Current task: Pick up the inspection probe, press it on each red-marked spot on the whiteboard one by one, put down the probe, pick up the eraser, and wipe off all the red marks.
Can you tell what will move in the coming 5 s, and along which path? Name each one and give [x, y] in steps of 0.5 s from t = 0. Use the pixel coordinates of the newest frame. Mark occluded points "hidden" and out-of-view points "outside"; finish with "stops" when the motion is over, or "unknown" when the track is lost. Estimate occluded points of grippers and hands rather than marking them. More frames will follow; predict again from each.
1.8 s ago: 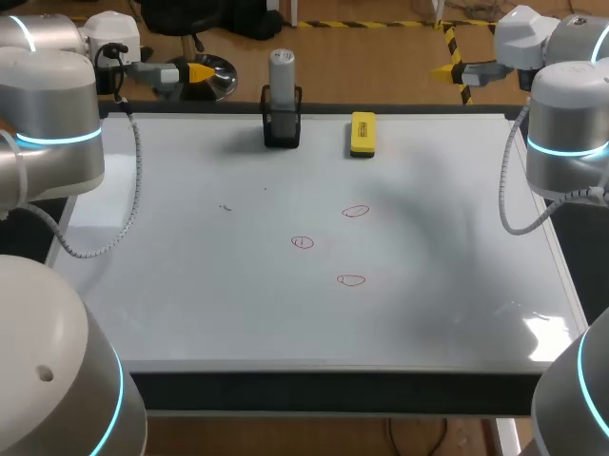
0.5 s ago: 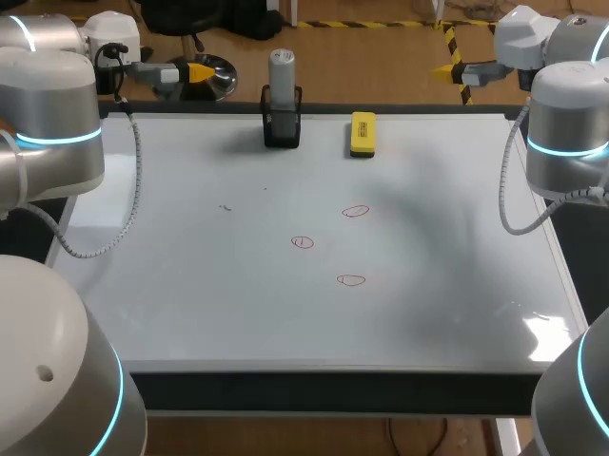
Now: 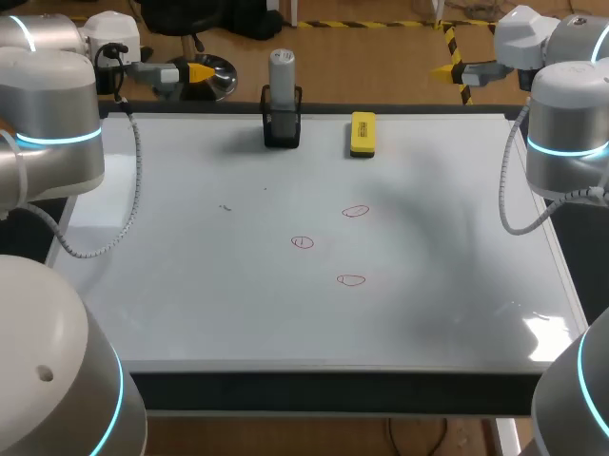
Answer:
robot's left gripper: [179, 60] [184, 55] [204, 45] [235, 47] [260, 56] [279, 69] [288, 79] [296, 83] stops

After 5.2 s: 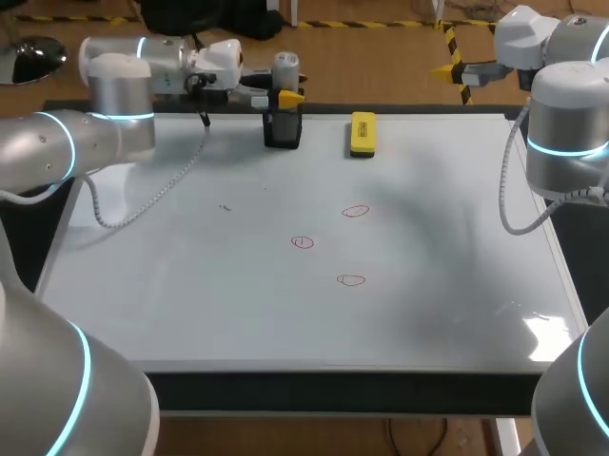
gray inspection probe: [285, 97] [284, 96] [282, 82] [280, 67] [271, 54] [252, 41] [229, 34] [208, 63] [201, 92] [200, 111] [200, 115]
robot's left gripper: [299, 86] [297, 85] [296, 75] [295, 57] [288, 36] [276, 17] [244, 21] [223, 47] [214, 75] [212, 95] [212, 100]

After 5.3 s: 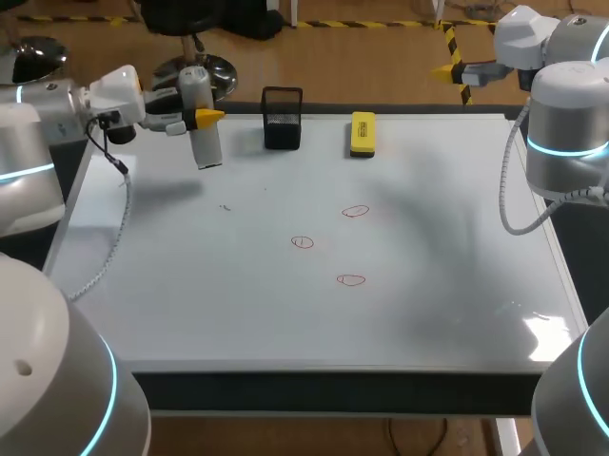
robot's right gripper: [462, 52] [462, 52] [445, 52] [420, 46] [404, 50] [393, 71] [385, 90] [375, 105] [372, 108] [369, 110] [367, 115]

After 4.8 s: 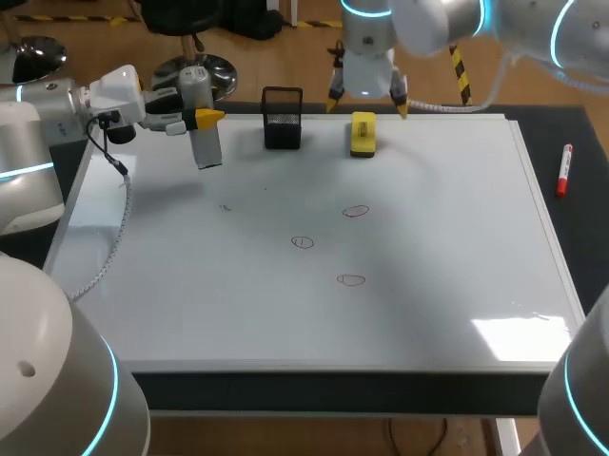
yellow whiteboard eraser: [363, 135] [363, 135] [363, 135] [363, 135] [364, 131] [365, 125] [373, 113] [399, 96] [431, 91] [462, 97] [479, 101]
robot's right gripper: [368, 114] [364, 120] [364, 130] [363, 134] [362, 132] [364, 131] [374, 111] [400, 91] [438, 90] [470, 95] [489, 100]

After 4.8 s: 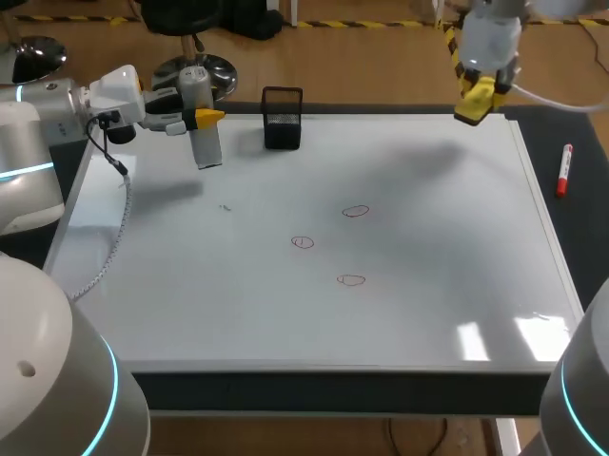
gray inspection probe: [201, 117] [201, 117] [201, 117] [208, 116] [241, 129] [265, 147] [282, 166] [288, 181] [294, 193] [298, 197] [298, 197]
robot's left gripper: [212, 100] [212, 100] [212, 100] [221, 99] [254, 113] [287, 131] [297, 154] [302, 171] [310, 180] [313, 184] [313, 184]

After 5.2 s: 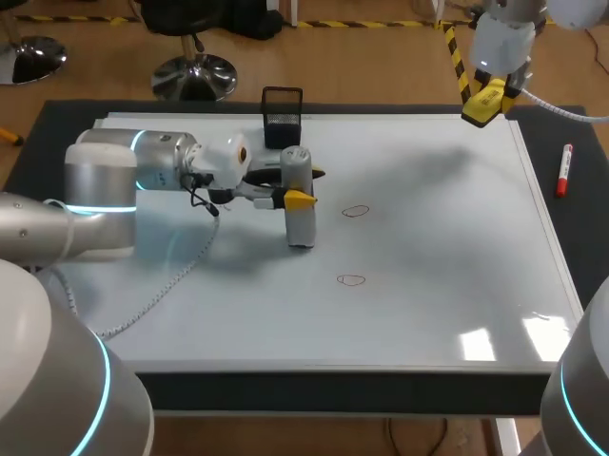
gray inspection probe: [298, 197] [295, 189] [276, 161] [241, 137] [212, 120] [198, 117] [192, 117] stops
yellow whiteboard eraser: [484, 103] [484, 103] [484, 103] [484, 103] [484, 103] [484, 103] [475, 105] [450, 110] [426, 116] [392, 129] [344, 154]
robot's left gripper: [313, 184] [312, 176] [292, 146] [251, 120] [222, 104] [206, 99] stops
robot's right gripper: [493, 101] [493, 101] [493, 101] [493, 101] [493, 101] [493, 101] [493, 101] [493, 101] [458, 108] [393, 127] [346, 149]

